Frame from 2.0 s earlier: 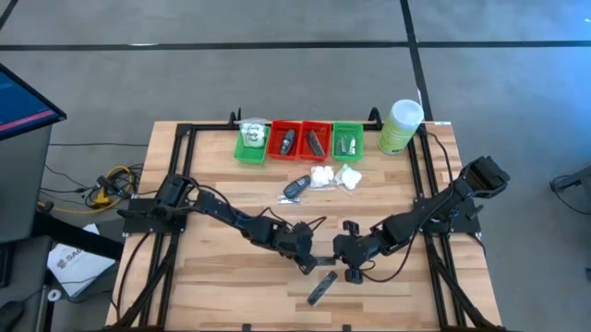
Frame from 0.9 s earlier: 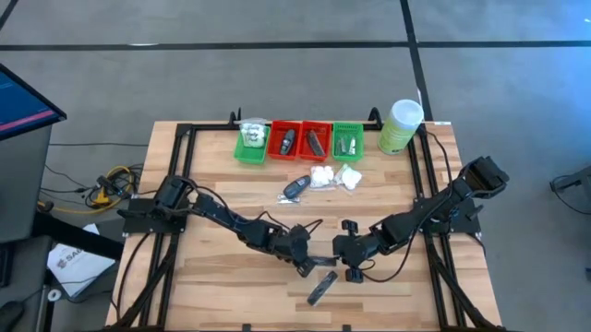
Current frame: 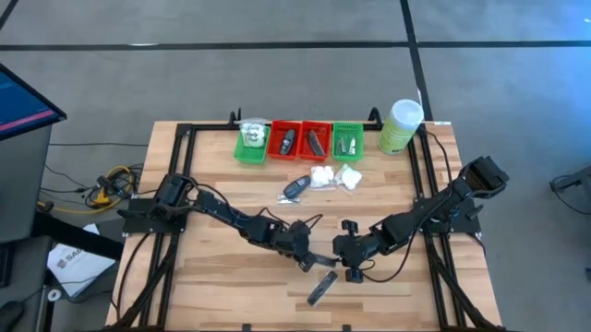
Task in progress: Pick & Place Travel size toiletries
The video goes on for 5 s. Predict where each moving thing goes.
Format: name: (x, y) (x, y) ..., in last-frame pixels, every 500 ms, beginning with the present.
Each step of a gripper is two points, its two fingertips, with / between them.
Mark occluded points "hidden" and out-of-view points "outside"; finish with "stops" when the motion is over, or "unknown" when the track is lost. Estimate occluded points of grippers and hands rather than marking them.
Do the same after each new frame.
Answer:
black comb in plastic sleeve: (319, 259) (322, 255) (322, 255) (323, 252) (325, 248) (326, 245) (325, 245) (325, 246) (321, 229) (339, 155) (335, 139)
robot's left gripper: (308, 253)/(308, 253) (308, 250)/(308, 250) (312, 248)/(312, 248) (305, 248)/(305, 248) (303, 251)/(303, 251) (303, 251)/(303, 251) (303, 252)/(303, 252) (304, 252)/(304, 252) (311, 219)/(311, 219) (297, 173)/(297, 173) (294, 186)/(294, 186)
robot's right gripper: (333, 261)/(333, 254) (334, 261)/(333, 254) (333, 259)/(332, 252) (333, 258)/(332, 252) (332, 257)/(331, 250) (328, 249)/(326, 235) (332, 252)/(329, 239) (332, 247)/(331, 245) (334, 238)/(334, 237) (346, 165)/(346, 165) (348, 142)/(348, 142)

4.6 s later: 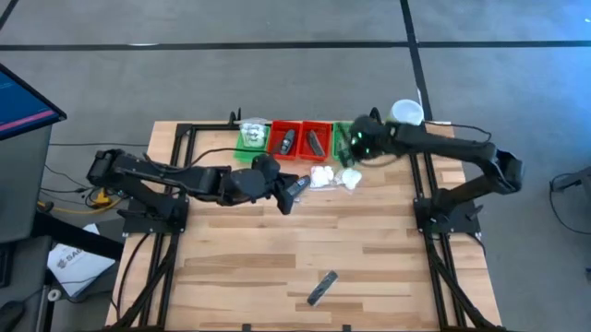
black comb in plastic sleeve: (344, 137) (333, 139) (323, 141) (312, 143) stops
robot's left gripper: (298, 176)/(298, 176) (292, 188)/(292, 188) (287, 189)/(287, 189) stops
robot's right gripper: (350, 153)/(351, 153) (340, 142)/(340, 142) (319, 153)/(319, 153) (320, 150)/(320, 150) (320, 150)/(322, 149) (320, 150)/(322, 149) (318, 151)/(322, 149) (319, 151)/(322, 149) (322, 150)/(322, 150) (316, 150)/(316, 150) (314, 152)/(319, 150)

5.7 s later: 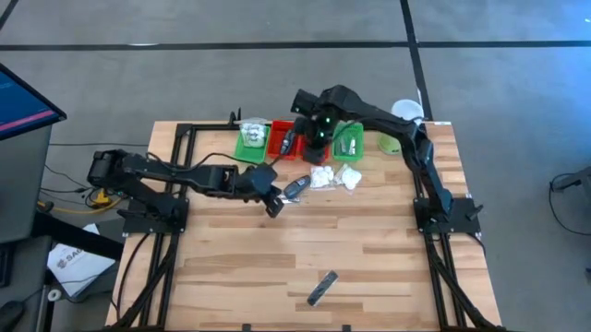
small dark gray bottle: (296, 187) (296, 187) (296, 187) (296, 187) (297, 187) (298, 186) (299, 189) (288, 163) (274, 136) (281, 141) (279, 142)
robot's left gripper: (281, 192)/(281, 193) (288, 188)/(294, 198) (294, 185)/(302, 197) (289, 183)/(297, 195) (290, 179)/(297, 191) (290, 187)/(296, 197) (292, 189)/(297, 197) (279, 161)/(287, 168) (267, 143)/(277, 147) stops
robot's right gripper: (311, 157)/(313, 151) (315, 167)/(316, 161) (321, 168)/(324, 162) (320, 162)/(326, 154) (316, 163)/(322, 155) (316, 163)/(322, 155) (316, 163)/(322, 155) (314, 160)/(320, 152) (312, 148)/(317, 143) (317, 141)/(320, 137) (317, 142)/(320, 137)

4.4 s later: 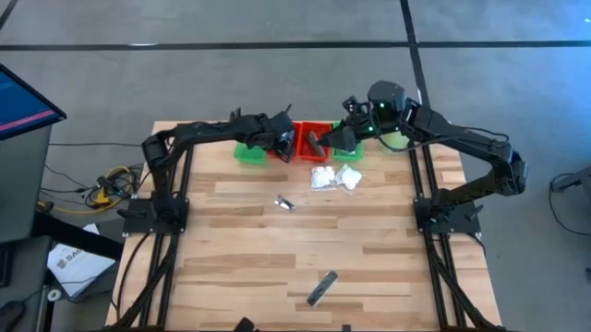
robot's left gripper: (272, 142)/(281, 147) (270, 142)/(279, 148) (271, 140)/(281, 148) (269, 139)/(279, 147) (281, 142)/(281, 142) (281, 172)/(281, 172) (266, 181)/(266, 181) (251, 169)/(251, 169) (254, 160)/(254, 160) (265, 169)/(265, 169) (277, 194)/(277, 194)
robot's right gripper: (316, 143)/(320, 138) (318, 143)/(320, 138) (317, 143)/(320, 136) (317, 143)/(320, 137) (318, 143)/(319, 136) (318, 145)/(319, 138) (318, 145)/(319, 137) (318, 145)/(320, 137) (318, 144)/(320, 137) (318, 144)/(320, 137) (327, 162)/(330, 155)

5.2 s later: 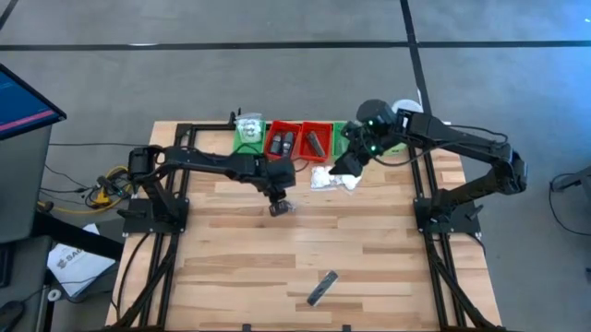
robot's left gripper: (284, 196)/(284, 196) (285, 195)/(284, 207) (287, 193)/(285, 210) (288, 194)/(286, 210) (288, 194)/(287, 210) (282, 199)/(279, 214) stops
robot's right gripper: (329, 173)/(334, 165) (324, 188)/(331, 180) (321, 193)/(328, 186) (321, 202)/(328, 192) (322, 211)/(328, 199) (317, 208)/(323, 196) (317, 206)/(323, 194) (314, 202)/(320, 191) (314, 203)/(319, 191) (314, 202)/(319, 191) (331, 194)/(342, 183)

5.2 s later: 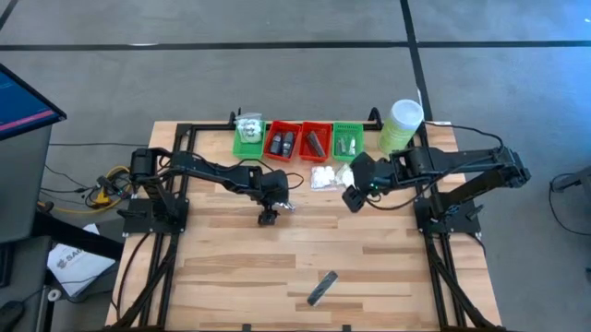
robot's left gripper: (279, 200)/(279, 215) (279, 201)/(278, 215) (280, 203)/(279, 212) (284, 198)/(281, 212) (283, 200)/(280, 216) (280, 202)/(278, 214) (278, 211)/(278, 212) (281, 189)/(281, 189) (282, 189)/(282, 190) (278, 187)/(281, 198) (279, 192)/(283, 208)
robot's right gripper: (344, 192)/(356, 181) (345, 193)/(356, 181) (343, 191)/(354, 178) (328, 195)/(334, 181) (312, 200)/(313, 189) stops

